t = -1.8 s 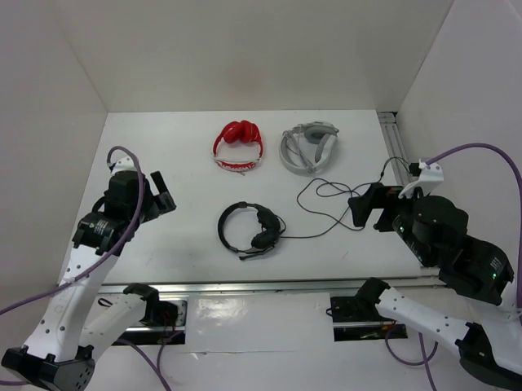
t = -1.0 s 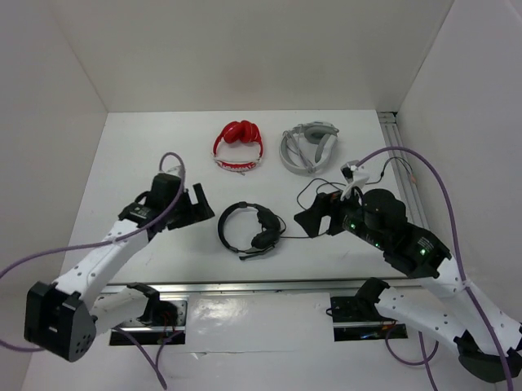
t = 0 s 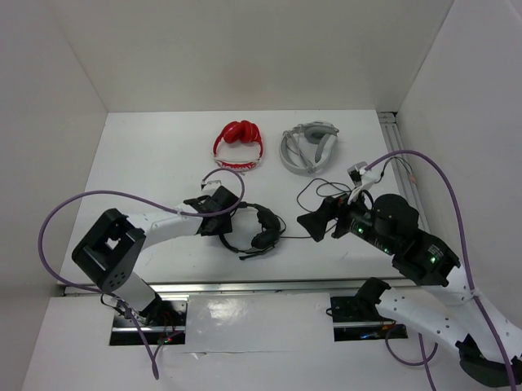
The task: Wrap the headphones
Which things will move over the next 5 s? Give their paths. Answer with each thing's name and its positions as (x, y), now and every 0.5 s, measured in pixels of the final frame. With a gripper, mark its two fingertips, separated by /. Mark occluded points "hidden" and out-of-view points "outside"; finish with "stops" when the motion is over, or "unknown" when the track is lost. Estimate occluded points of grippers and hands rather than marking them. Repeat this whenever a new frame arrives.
black wired headphones: (249, 230) (249, 229) (247, 216) (232, 193) (204, 178) (189, 179) (188, 156) (203, 135) (207, 134) (218, 149) (234, 185)
robot's left gripper: (211, 231)/(225, 228) (218, 224)/(224, 223) (218, 228)/(220, 228) (197, 193)/(199, 192) (157, 181)/(160, 180) (157, 183)/(159, 182) (142, 161)/(144, 160) (164, 143)/(166, 142) (180, 152)/(182, 150) (185, 173)/(186, 172) (199, 187)/(201, 187)
robot's right gripper: (298, 216)/(321, 206) (300, 217)/(323, 207) (302, 218)/(324, 208) (296, 241)/(310, 219) (269, 215)/(284, 193) (259, 203)/(263, 198) (258, 213)/(261, 209) (264, 220)/(264, 220) (257, 227)/(257, 227) (228, 230)/(228, 230) (239, 214)/(239, 214)

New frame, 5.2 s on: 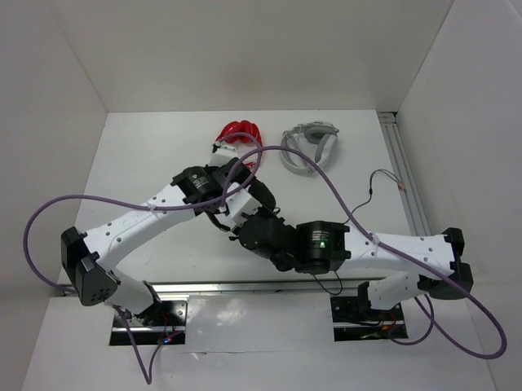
black wired headphones: (239, 200) (249, 233) (248, 251) (235, 247) (235, 216) (221, 172) (208, 131) (204, 138) (211, 153) (222, 182) (234, 224)
robot's left gripper: (206, 194)/(208, 195) (224, 212)/(226, 213) (224, 223)/(225, 225) (211, 215)/(212, 217) (204, 190)/(206, 191) (174, 155)/(177, 155) (162, 131)/(165, 131) (160, 146)/(162, 145) (168, 155)/(170, 155) (181, 170)/(183, 171) (206, 204)/(208, 205)
robot's right gripper: (251, 211)/(251, 211) (280, 201)/(280, 201) (294, 183)/(295, 182) (275, 181)/(280, 178) (243, 203)/(247, 197) (231, 221)/(234, 216) (227, 252)/(230, 246) (212, 264)/(215, 255) (219, 252)/(223, 242) (245, 219)/(251, 208) (273, 191)/(282, 182)

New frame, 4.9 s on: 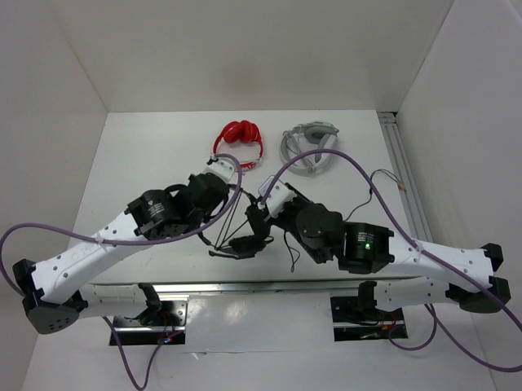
black wired headphones: (233, 222) (240, 236) (231, 230) (215, 221) (215, 180) (210, 138) (200, 154) (193, 152) (194, 168) (236, 217) (244, 225)
robot's left gripper: (201, 200)/(203, 201) (211, 207)/(213, 209) (200, 200)/(202, 202) (186, 186)/(188, 188) (177, 161)/(179, 162) (162, 140)/(164, 140) (160, 159)/(162, 159) (152, 159)/(154, 158) (153, 172)/(155, 172) (211, 202)/(213, 203) (210, 199)/(212, 200)
robot's right gripper: (271, 195)/(279, 186) (281, 177)/(290, 170) (259, 178)/(267, 169) (251, 194)/(258, 186) (248, 210)/(248, 210) (233, 245)/(233, 245) (225, 274)/(225, 274) (200, 279)/(200, 279) (210, 246)/(210, 246) (263, 181)/(263, 181) (290, 159)/(290, 159)

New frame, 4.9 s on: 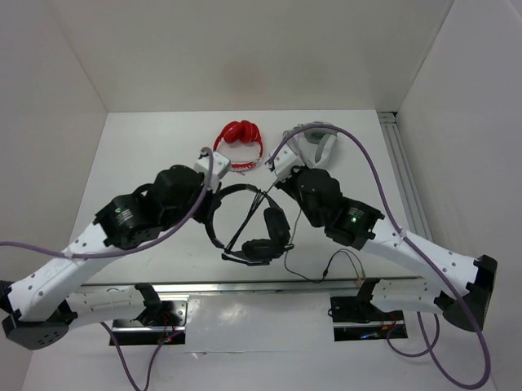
black wired headphones: (249, 224) (227, 229) (218, 201) (201, 157) (214, 129) (214, 145) (214, 163) (225, 200) (235, 241) (228, 245) (223, 243)
robot's left gripper: (218, 202)/(220, 203) (198, 202)/(200, 203) (185, 177)/(187, 178) (156, 152)/(158, 152) (174, 134)/(177, 133) (158, 155)/(160, 154) (173, 160)/(175, 160) (189, 184)/(191, 185) (208, 214)/(209, 216) (207, 215)/(209, 216) (198, 204)/(200, 206)
robot's right gripper: (292, 165)/(292, 165) (292, 149)/(297, 146) (266, 193)/(270, 191) (261, 215)/(261, 215) (238, 254)/(238, 254) (227, 275)/(227, 275) (203, 263)/(203, 263) (233, 206)/(233, 206) (287, 183)/(287, 183) (293, 157)/(293, 157) (267, 184)/(273, 179)

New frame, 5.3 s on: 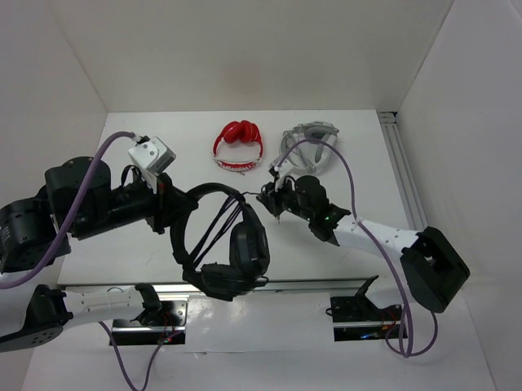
black wired headphones: (220, 240) (219, 215) (220, 213) (219, 211) (218, 206) (217, 201) (214, 199) (214, 201) (213, 202) (210, 199) (199, 187)
robot's left gripper: (197, 201)/(199, 203) (185, 186)/(187, 187) (185, 185)/(187, 186) (188, 187)/(190, 188) (180, 182)/(182, 183) (177, 181)/(179, 181) (173, 179)/(175, 180) (174, 181)/(177, 182) (174, 183)/(176, 183) (174, 182)/(176, 183) (159, 178)/(162, 179)
robot's right gripper: (257, 196)/(258, 195) (250, 205)/(252, 202) (245, 209)/(250, 204) (241, 213)/(242, 212) (238, 227)/(241, 222) (237, 227)/(242, 221) (240, 232)/(243, 227) (232, 229)/(240, 217) (229, 230)/(235, 220) (229, 230)/(233, 225) (232, 234)/(232, 234)

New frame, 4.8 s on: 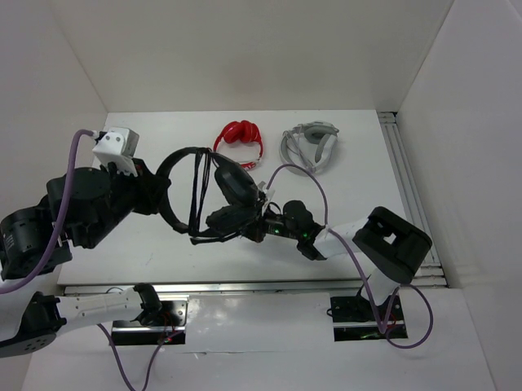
black wired headphones: (207, 195) (182, 172) (203, 153) (219, 186) (233, 232) (237, 254) (234, 258) (231, 261) (231, 251) (232, 243) (228, 234)
robot's left gripper: (167, 179)/(169, 179) (142, 173)/(145, 172) (159, 156)/(161, 155) (177, 173)/(179, 173) (207, 210)/(209, 211) (217, 237)/(219, 238) (219, 235)/(221, 236) (210, 226)/(211, 228) (202, 220)/(204, 222) (205, 211)/(207, 213) (202, 202)/(204, 204)
robot's right gripper: (232, 228)/(232, 228) (224, 255)/(224, 254) (216, 276)/(217, 276) (217, 276)/(217, 275) (236, 252)/(237, 251) (261, 231)/(261, 230) (276, 224)/(276, 224) (272, 216)/(277, 211) (274, 217)/(289, 203) (283, 215)/(314, 195) (290, 209)/(322, 193)

